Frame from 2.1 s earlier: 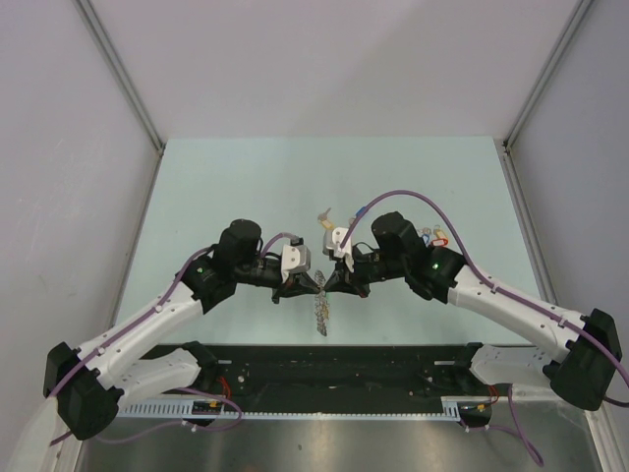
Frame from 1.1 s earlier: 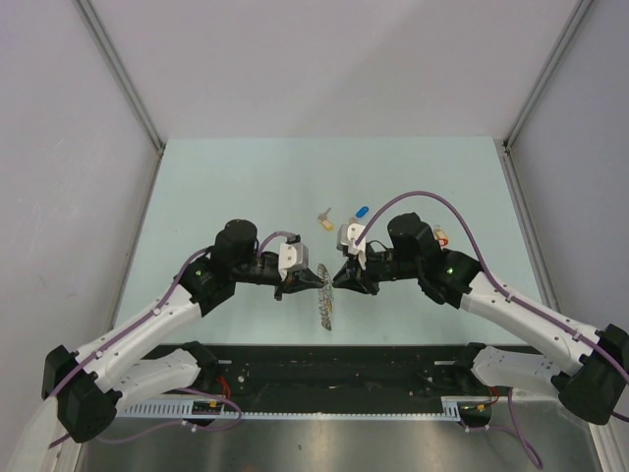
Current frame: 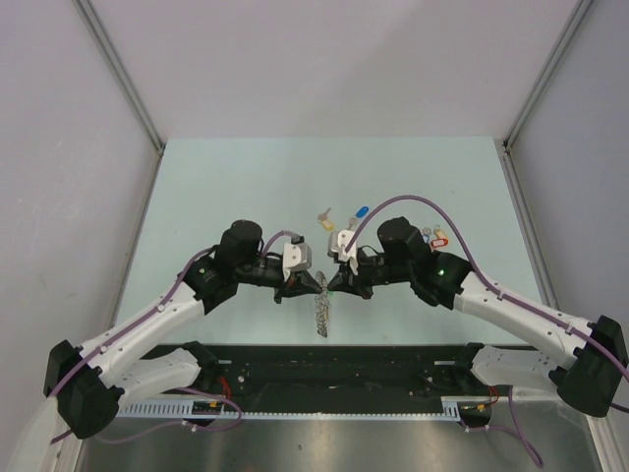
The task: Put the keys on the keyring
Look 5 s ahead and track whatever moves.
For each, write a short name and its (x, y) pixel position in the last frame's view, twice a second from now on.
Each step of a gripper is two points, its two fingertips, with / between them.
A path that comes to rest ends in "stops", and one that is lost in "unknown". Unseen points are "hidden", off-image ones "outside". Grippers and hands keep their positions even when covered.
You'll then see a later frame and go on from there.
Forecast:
metal keyring disc: (322, 304) (321, 297) (319, 291) (318, 286) (321, 288) (320, 296) (321, 298) (321, 300) (321, 303) (319, 294) (315, 287)
key with yellow tag: hidden hidden hidden (323, 296) (325, 297) (325, 303) (326, 304) (324, 308) (324, 310) (325, 299) hidden
robot's left gripper: (322, 290)/(322, 290) (320, 284)/(320, 284) (318, 280)/(318, 280) (319, 274)/(319, 274) (318, 274)/(318, 274) (315, 267)/(317, 278) (317, 270)/(319, 279) (323, 280)/(323, 282) (322, 286)/(322, 286) (318, 271)/(318, 271) (310, 262)/(310, 262)
robot's right gripper: (327, 287)/(327, 287) (327, 285)/(327, 285) (325, 286)/(325, 286) (323, 284)/(324, 280) (322, 277)/(323, 274) (325, 278)/(325, 278) (327, 280)/(327, 280) (327, 282)/(327, 282) (327, 284)/(327, 284) (325, 274)/(325, 274) (315, 273)/(315, 273)

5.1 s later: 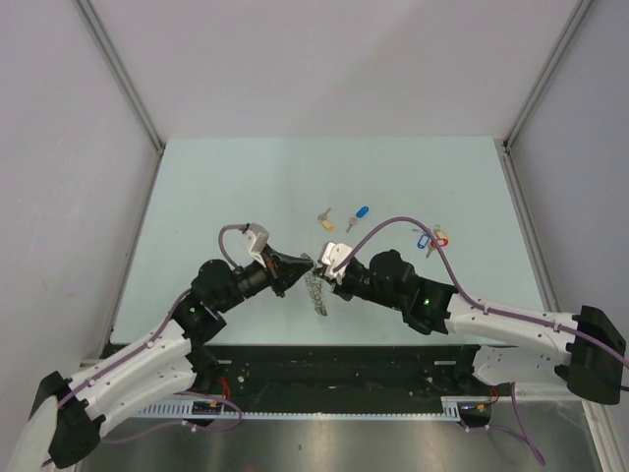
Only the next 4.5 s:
metal keyring disc: (313, 285) (309, 281) (317, 286) (322, 291) (319, 295) (318, 293) (306, 273) (278, 250) (277, 252) (293, 268)
key with green tag: hidden (321, 282) hidden hidden hidden hidden (313, 267) (283, 248) (286, 254) (306, 269)
key with yellow tag: hidden hidden hidden (329, 297) (329, 301) (328, 299) (313, 279) hidden hidden (311, 260)
robot's left gripper: (311, 260)/(311, 260) (308, 251)/(312, 254) (307, 226)/(317, 238) (317, 260)/(323, 268) (321, 276)/(325, 279) (321, 272)/(321, 272) (305, 250)/(305, 250) (272, 221)/(272, 221) (238, 246)/(264, 240) (172, 231)/(208, 223)
robot's right gripper: (314, 272)/(314, 272) (316, 265)/(316, 265) (326, 270)/(326, 270) (328, 274)/(328, 274) (328, 276)/(328, 276) (328, 274)/(328, 274) (326, 275)/(334, 258) (358, 237)/(387, 220) (393, 231)/(429, 225) (442, 225)/(482, 230)

